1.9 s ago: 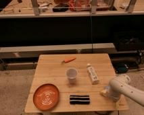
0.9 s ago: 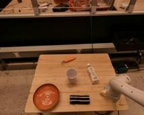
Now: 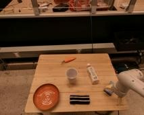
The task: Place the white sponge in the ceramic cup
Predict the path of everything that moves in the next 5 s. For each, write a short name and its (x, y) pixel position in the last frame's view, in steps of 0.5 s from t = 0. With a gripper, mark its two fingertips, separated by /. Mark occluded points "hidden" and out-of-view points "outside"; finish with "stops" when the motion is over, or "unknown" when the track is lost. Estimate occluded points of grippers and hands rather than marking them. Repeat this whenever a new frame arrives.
robot's right gripper: (119, 106)/(104, 92) (120, 101)/(106, 88) (126, 96)/(111, 82) (122, 97)/(107, 84) (120, 97)/(105, 85) (119, 97)/(104, 86) (119, 99)/(104, 88) (119, 100)/(104, 89) (119, 100)/(104, 90) (119, 101)/(104, 90) (119, 101)/(104, 91)

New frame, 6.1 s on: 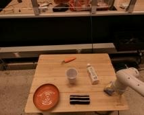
bluish-white sponge: (110, 89) (110, 89) (110, 89) (110, 89) (110, 89) (110, 90) (109, 88) (108, 87) (107, 85) (104, 81) (99, 79)
robot's right gripper: (118, 102)/(104, 92) (117, 100)/(106, 92) (118, 97)/(104, 86) (117, 97)/(103, 86) (115, 97)/(104, 88) (115, 96)/(104, 88) (110, 93)/(108, 91) (109, 92)/(108, 91) (109, 88)/(108, 87) (107, 84)/(106, 83) (103, 81)/(102, 81)

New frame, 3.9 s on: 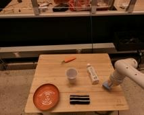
bluish-white sponge: (108, 85) (105, 82) (100, 79) (94, 77) (88, 75) (83, 73) (78, 73) (74, 73) (73, 72) stops
robot's right gripper: (109, 88)/(108, 88) (108, 85)/(107, 84) (104, 82)/(103, 81) (96, 79)/(95, 79) (89, 76)/(88, 76) (83, 76)/(82, 75) (80, 75)/(79, 75) (77, 74)/(76, 74) (76, 75)/(73, 74) (80, 75)/(69, 72) (81, 75)/(66, 71)

